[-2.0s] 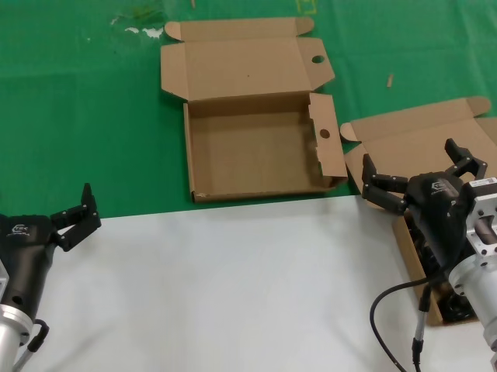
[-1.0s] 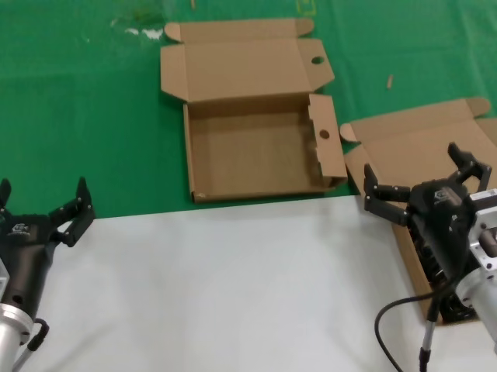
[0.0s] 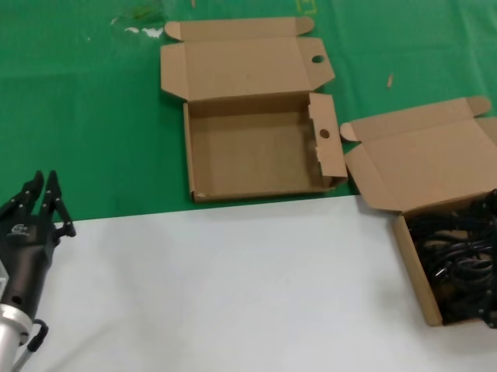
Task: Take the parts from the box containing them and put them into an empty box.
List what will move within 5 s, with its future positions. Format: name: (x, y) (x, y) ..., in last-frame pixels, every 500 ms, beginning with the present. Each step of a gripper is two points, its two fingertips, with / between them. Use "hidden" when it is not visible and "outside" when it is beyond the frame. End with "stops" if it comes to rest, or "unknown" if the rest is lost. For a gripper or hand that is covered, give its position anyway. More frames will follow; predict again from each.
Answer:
bundled black power cable: (492, 268) (492, 268) (492, 268) (490, 265) (485, 260) (470, 235) (388, 176) (286, 139) (267, 148) (269, 160) (269, 160)
robot's right gripper: (454, 305)/(460, 218) (495, 303)/(475, 222) outside/(485, 223) (491, 280)/(484, 242) (489, 274)/(486, 256) (484, 240)/(483, 233) (381, 170)/(381, 163) (280, 139)/(280, 133) (253, 150)/(252, 144) (245, 151)/(244, 139) (239, 135)/(245, 96)

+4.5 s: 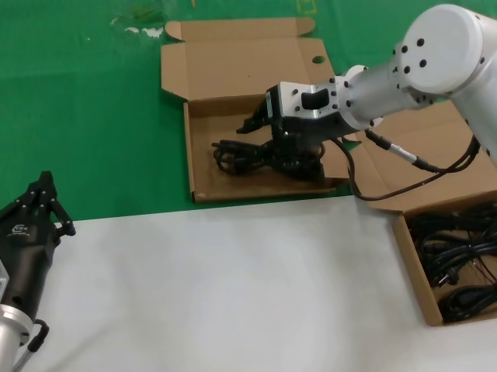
robot's left gripper: (42, 173)/(47, 173) (42, 173)/(47, 173) (42, 173)/(47, 173) (38, 173)/(51, 173) (24, 175)/(63, 175) (5, 181)/(78, 180) outside/(83, 183) stops
robot's right gripper: (245, 151)/(244, 139) (239, 135)/(245, 96) (241, 143)/(270, 78) (234, 140)/(276, 68) (239, 129)/(296, 64) (266, 123)/(333, 73) (309, 130)/(383, 97) (359, 154)/(438, 138) (367, 159)/(446, 145) stops

